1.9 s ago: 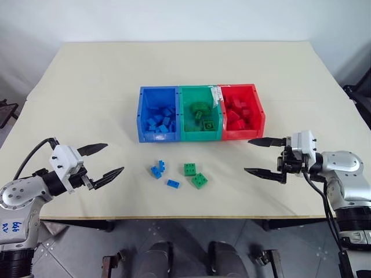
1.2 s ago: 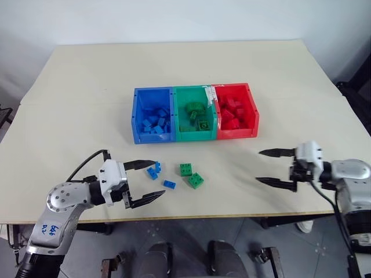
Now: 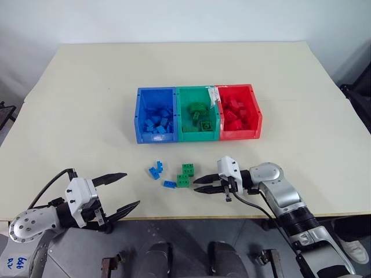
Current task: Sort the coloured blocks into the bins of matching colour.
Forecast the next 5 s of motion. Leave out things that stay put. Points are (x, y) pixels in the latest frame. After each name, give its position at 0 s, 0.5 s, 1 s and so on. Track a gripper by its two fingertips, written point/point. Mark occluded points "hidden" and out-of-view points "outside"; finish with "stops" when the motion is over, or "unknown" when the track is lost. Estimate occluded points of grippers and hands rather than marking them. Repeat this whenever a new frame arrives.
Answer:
green square block: (188, 170) (187, 170) (185, 170) (187, 164) (194, 123) (193, 117) (190, 117) (192, 117) (194, 117) stops
left gripper: (128, 174)/(140, 201) (127, 173)/(140, 199) (130, 171)/(144, 198) (130, 167)/(146, 192) (131, 161)/(148, 184) (138, 158)/(152, 183) (152, 155)/(162, 181) (126, 169)/(138, 194) (120, 175)/(133, 200) (155, 172)/(167, 197) (177, 172)/(187, 197)
right gripper: (193, 182)/(194, 189) (192, 160)/(192, 182) (185, 162)/(186, 181) (188, 159)/(187, 170) (202, 108)/(193, 122) (231, 109)/(219, 132) (273, 148)/(264, 172) (237, 154)/(235, 181) (235, 158)/(236, 187) (259, 161)/(254, 190) (273, 161)/(265, 189)

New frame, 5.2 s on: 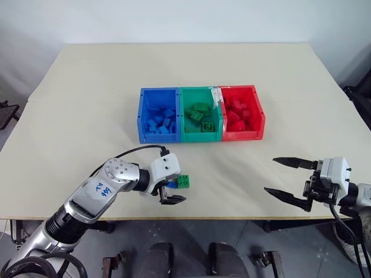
green square block: (183, 181) (189, 159) (195, 133) (189, 116) (185, 116) (187, 117) (188, 117) (188, 117) (187, 117) (186, 117) (184, 117)
small blue block: (172, 185) (172, 184) (173, 184) (171, 185) (169, 185) (171, 185) (171, 185) (172, 185) (167, 167) (161, 144) (154, 120)
small blue block: hidden hidden (158, 172) (156, 173) (154, 174) (156, 173) (156, 173) hidden hidden hidden (148, 178)
left gripper: (177, 174)/(187, 199) (182, 154)/(191, 173) (189, 129)/(198, 141) (195, 99)/(206, 114) (135, 131)/(147, 155) (99, 156)/(113, 181) (159, 171)/(162, 200) (174, 179)/(175, 190) (165, 163)/(169, 173) (152, 139)/(160, 153) (139, 115)/(151, 133)
right gripper: (272, 159)/(264, 188) (275, 151)/(264, 179) (280, 144)/(265, 169) (289, 134)/(267, 156) (248, 138)/(238, 165) (240, 143)/(235, 171) (255, 165)/(253, 195) (263, 177)/(258, 206) (258, 168)/(252, 197) (252, 158)/(244, 186) (246, 148)/(236, 176)

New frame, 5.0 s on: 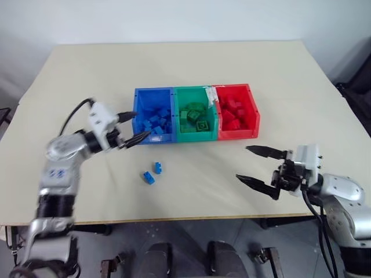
small blue block: (158, 168) (159, 168) (160, 167) (159, 168) (162, 167) (162, 152) (162, 127) (162, 102) (157, 113) (160, 112) (161, 112)
small blue block: (148, 178) (149, 178) (151, 177) (150, 177) (152, 175) (152, 172) (151, 170) (151, 168) (146, 170) (149, 169) (150, 169)
left gripper: (138, 113)/(151, 131) (130, 140)/(141, 162) (135, 157)/(146, 181) (153, 159)/(161, 182) (160, 156)/(168, 178) (163, 141)/(171, 160) (164, 118)/(172, 132) (166, 96)/(173, 105) (145, 98)/(162, 118) (97, 151)/(112, 173) (139, 148)/(146, 175)
right gripper: (245, 147)/(236, 175) (242, 151)/(236, 179) (242, 156)/(239, 184) (248, 159)/(242, 188) (249, 159)/(243, 188) (254, 153)/(245, 181) (263, 144)/(250, 169) (271, 134)/(254, 158) (264, 130)/(248, 156) (236, 144)/(233, 174) (239, 162)/(239, 191)

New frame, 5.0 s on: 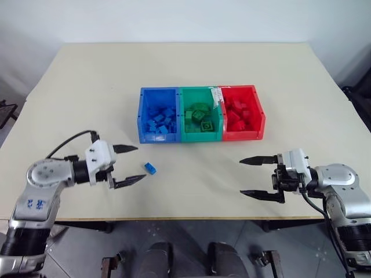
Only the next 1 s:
left gripper: (139, 148)/(146, 175) (151, 159)/(152, 179) (157, 160)/(158, 171)
right gripper: (239, 162)/(239, 191) (248, 166)/(245, 195) (250, 167)/(247, 196)

